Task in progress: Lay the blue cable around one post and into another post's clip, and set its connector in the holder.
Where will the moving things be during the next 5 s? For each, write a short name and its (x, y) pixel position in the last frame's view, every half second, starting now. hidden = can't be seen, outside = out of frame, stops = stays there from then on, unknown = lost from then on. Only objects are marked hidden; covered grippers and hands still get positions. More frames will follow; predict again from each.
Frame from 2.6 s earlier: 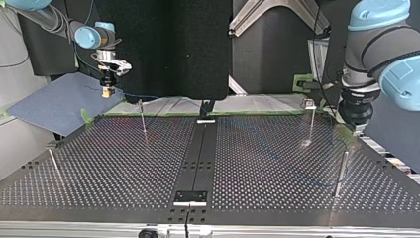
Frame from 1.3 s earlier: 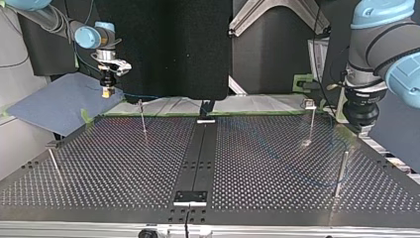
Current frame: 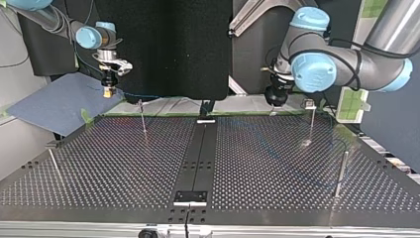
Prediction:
robot's left gripper: (271, 108) (248, 86) (227, 73) (211, 76) (215, 83) (212, 87) (206, 94) (203, 106) (203, 104) (200, 104) (199, 104)

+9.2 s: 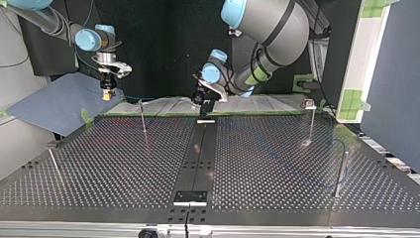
blue cable: (253, 130) (253, 130) (253, 130) (252, 131) (250, 132) (247, 131) (244, 130) (241, 130) (238, 129) (236, 129) (234, 128)
robot's left gripper: (193, 107) (193, 107) (193, 107) (193, 107) (190, 104) (182, 102) (175, 99) (166, 97) (159, 96) (154, 95) (152, 92)
robot's right gripper: (109, 96) (109, 96) (109, 96) (109, 96) (109, 96) (107, 95) (100, 95) (94, 96) (89, 98) (85, 98) (81, 96)

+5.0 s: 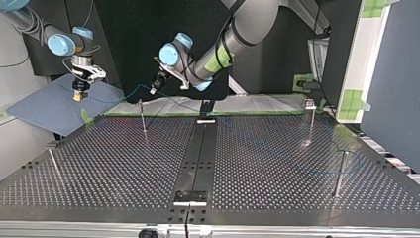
robot's left gripper: (152, 92) (151, 88) (154, 94) (160, 101) (165, 105) (166, 105) (164, 99) (161, 100) (160, 98) (164, 103) (161, 100)

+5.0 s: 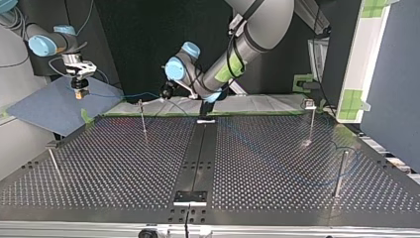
robot's left gripper: (161, 100) (168, 101) (168, 101) (168, 102) (169, 103) (171, 106) (169, 106) (170, 107) (170, 109) (169, 111) (169, 112)

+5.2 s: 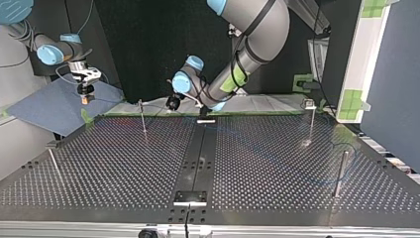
robot's left gripper: (168, 111) (166, 108) (154, 96) (147, 89) (147, 92) (148, 93) (151, 94) (151, 94) (153, 95) (153, 100) (156, 104)

